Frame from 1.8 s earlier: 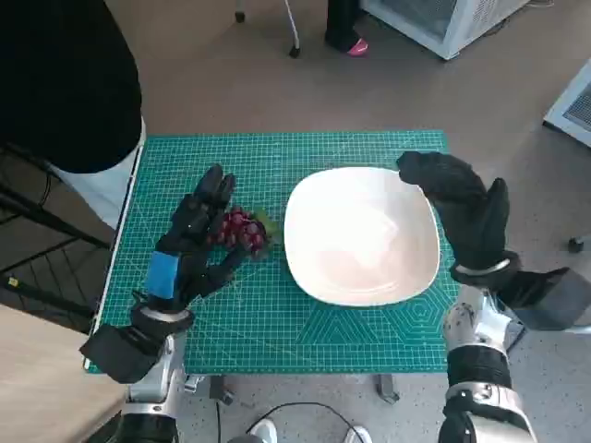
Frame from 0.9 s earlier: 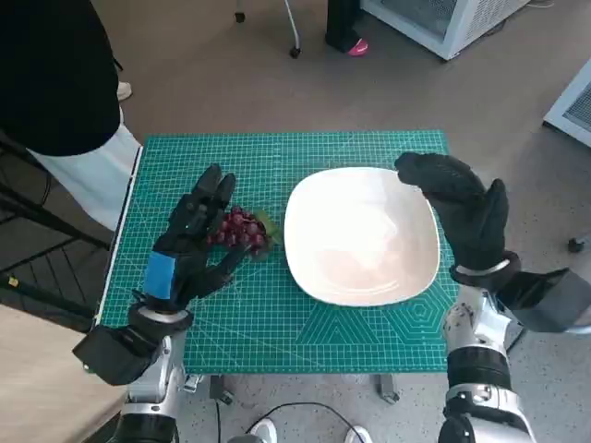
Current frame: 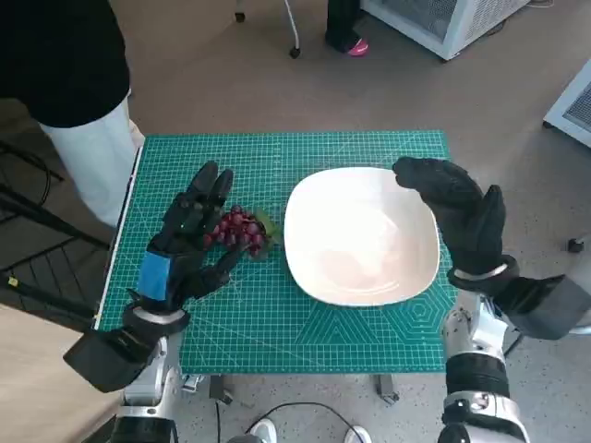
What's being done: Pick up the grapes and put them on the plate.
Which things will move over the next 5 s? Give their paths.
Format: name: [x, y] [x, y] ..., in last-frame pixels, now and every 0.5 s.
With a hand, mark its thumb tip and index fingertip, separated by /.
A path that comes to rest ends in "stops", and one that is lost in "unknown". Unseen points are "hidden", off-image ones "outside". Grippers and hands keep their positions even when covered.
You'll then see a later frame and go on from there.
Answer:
left black-gloved robot hand: [244, 246]/[229, 171] [244, 247]/[229, 173] [240, 249]/[229, 174] [237, 250]/[228, 176] [234, 250]/[229, 178] [234, 245]/[233, 180] [238, 242]/[239, 183] [245, 243]/[248, 185] [251, 244]/[257, 187] [250, 243]/[256, 190] [252, 241]/[258, 196]
right black-gloved robot hand: [495, 186]/[396, 165] [497, 186]/[398, 163] [494, 186]/[396, 164] [492, 186]/[394, 165] [491, 186]/[394, 166] [496, 187]/[399, 166] [501, 189]/[404, 167] [505, 188]/[407, 165] [507, 188]/[410, 165] [511, 186]/[413, 163] [512, 186]/[413, 164]

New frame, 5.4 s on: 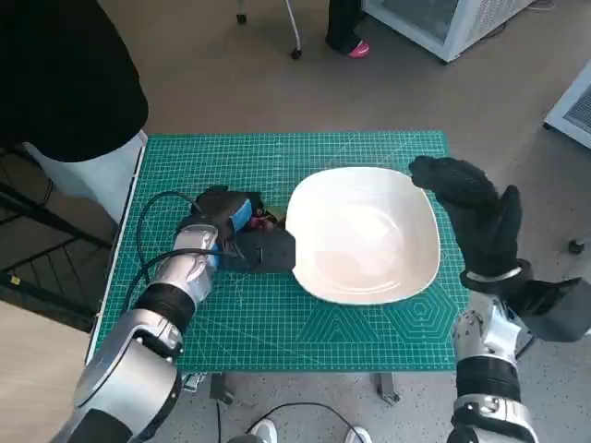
bunch of red grapes: [246, 228] [247, 228] [248, 228] [245, 227] [238, 220] [228, 204] [218, 188] [221, 187] [260, 192] [309, 197] [346, 203]
left black-gloved robot hand: [255, 240]/[260, 199] [255, 239]/[260, 201] [256, 238]/[260, 201] [253, 237]/[257, 201] [246, 229]/[249, 193] [237, 213]/[241, 175] [228, 197]/[232, 157] [231, 197]/[238, 155] [271, 201]/[280, 155] [320, 205]/[331, 156] [357, 210]/[370, 162]
right black-gloved robot hand: [513, 186]/[414, 164] [514, 186]/[415, 165] [515, 186]/[416, 165] [515, 185]/[416, 164] [514, 182]/[415, 162] [510, 178]/[411, 159] [506, 175]/[406, 157] [505, 171]/[405, 153] [515, 171]/[412, 151] [528, 172]/[422, 150] [538, 174]/[430, 149]
bare human hand: outside outside outside outside outside outside [125, 57]/[135, 67] [122, 50]/[130, 60] [126, 55]/[134, 65] [131, 63]/[140, 73] [139, 72]/[147, 82]

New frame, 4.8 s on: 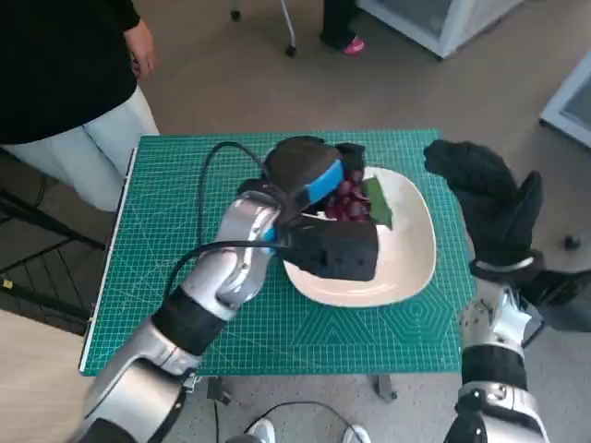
bunch of red grapes: [338, 200] [357, 208] [357, 215] [358, 215] hidden [354, 235] stops
left black-gloved robot hand: [349, 208]/[361, 157] [368, 215]/[383, 169] [368, 222]/[383, 180] [369, 222]/[385, 178] [374, 247]/[389, 190] [373, 253]/[395, 178] [349, 246]/[380, 166] [295, 216]/[295, 126] [227, 224]/[218, 143] [219, 230]/[206, 149] [210, 235]/[193, 154]
right black-gloved robot hand: [536, 173]/[428, 149] [541, 177]/[433, 149] [542, 182]/[435, 152] [541, 182]/[435, 151] [537, 182]/[433, 153] [536, 183]/[431, 155] [534, 183]/[430, 155] [528, 184]/[426, 155] [521, 188]/[420, 159] [518, 190]/[419, 161] [515, 193]/[417, 164]
bare human hand: [135, 68]/[143, 78] [146, 77]/[154, 88] [151, 82]/[160, 92] [154, 83]/[164, 93] [153, 82]/[163, 92] [154, 84]/[164, 94] [150, 82]/[158, 92] [158, 80]/[167, 90] [138, 96]/[148, 104] outside outside

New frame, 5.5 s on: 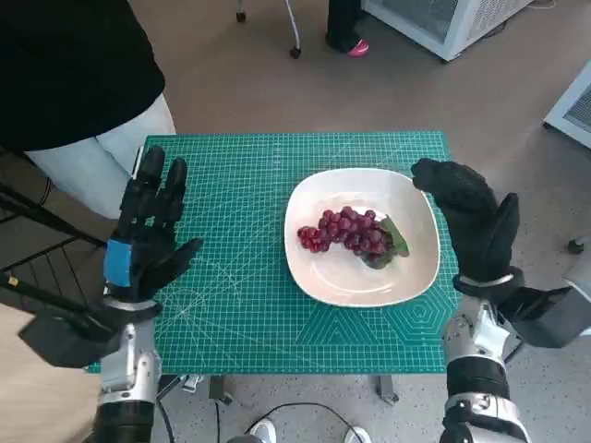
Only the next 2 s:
left black-gloved robot hand: [201, 241]/[181, 160] [217, 243]/[198, 165] [233, 246]/[214, 170] [242, 248]/[225, 175] [247, 251]/[230, 179]

